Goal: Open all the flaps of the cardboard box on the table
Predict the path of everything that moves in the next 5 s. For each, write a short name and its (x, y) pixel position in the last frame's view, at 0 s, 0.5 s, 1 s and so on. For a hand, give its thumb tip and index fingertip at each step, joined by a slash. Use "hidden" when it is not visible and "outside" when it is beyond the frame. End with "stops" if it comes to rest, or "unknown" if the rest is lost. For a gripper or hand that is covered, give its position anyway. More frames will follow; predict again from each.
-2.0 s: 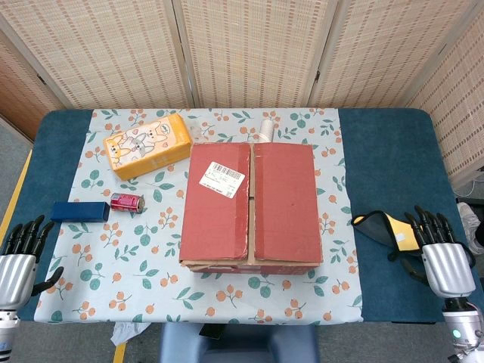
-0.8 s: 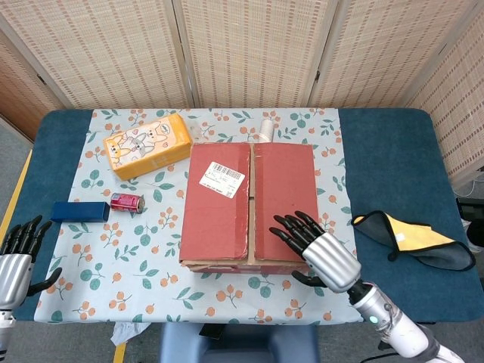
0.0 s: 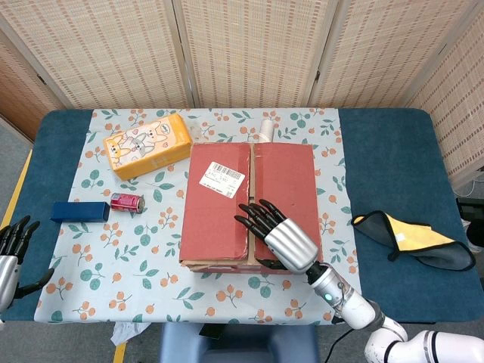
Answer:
red cardboard box: (250, 208) (251, 206) (256, 205) (255, 207) (258, 208) (260, 208) (260, 208) (260, 208) (260, 207) (259, 206) (241, 203)
left hand: (53, 269)/(39, 222) (51, 269)/(38, 222) (54, 271)/(41, 224) (69, 275)/(61, 228) (113, 270)/(119, 230) (174, 271)/(194, 232) (216, 274)/(239, 230) (229, 263)/(249, 222) (228, 255)/(249, 213) (204, 234)/(220, 194) (149, 215)/(153, 176)
right hand: (256, 259)/(234, 217) (259, 254)/(240, 209) (309, 248)/(307, 206) (374, 263)/(391, 222) (409, 267)/(433, 226) (418, 260)/(444, 217) (425, 258)/(453, 212) (431, 259)/(459, 213) (433, 259)/(462, 213) (432, 260)/(461, 214) (423, 260)/(448, 213)

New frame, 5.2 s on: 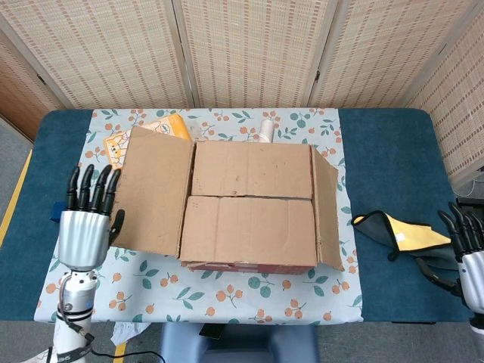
red cardboard box: (229, 202) (245, 206) (247, 206) (247, 206) (247, 206) (248, 199) (248, 195) (247, 204) stops
left hand: (122, 210)/(119, 169) (76, 252)/(65, 211) (59, 267)/(45, 226) (55, 265)/(39, 225) (51, 263)/(34, 222) (46, 258)/(27, 218) (42, 254)/(24, 214) (46, 254)/(29, 214) stops
right hand: (417, 259)/(439, 211) (374, 227)/(364, 181) (296, 210)/(285, 162) (283, 197)/(271, 158) (287, 176)/(279, 127) (298, 142)/(296, 88) (310, 124)/(312, 71) (304, 161)/(305, 109) (291, 199)/(290, 152) (282, 208)/(280, 166) (282, 217)/(275, 170)

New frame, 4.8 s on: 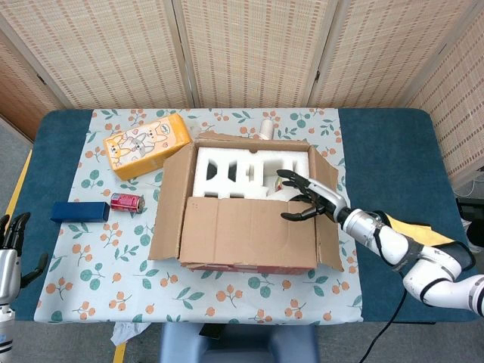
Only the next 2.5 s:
red cardboard box: (247, 204) (247, 206) (247, 206) (247, 212) (247, 216) (246, 222)
left hand: (46, 253)/(29, 213) (49, 253)/(33, 213) (53, 254)/(39, 215) (55, 256)/(41, 216) (57, 256)/(43, 216) (58, 257)/(48, 216)
right hand: (281, 215)/(277, 172) (284, 220)/(273, 169) (279, 250)/(261, 181) (278, 307)/(252, 234) (307, 282)/(285, 219) (380, 247)/(372, 188)

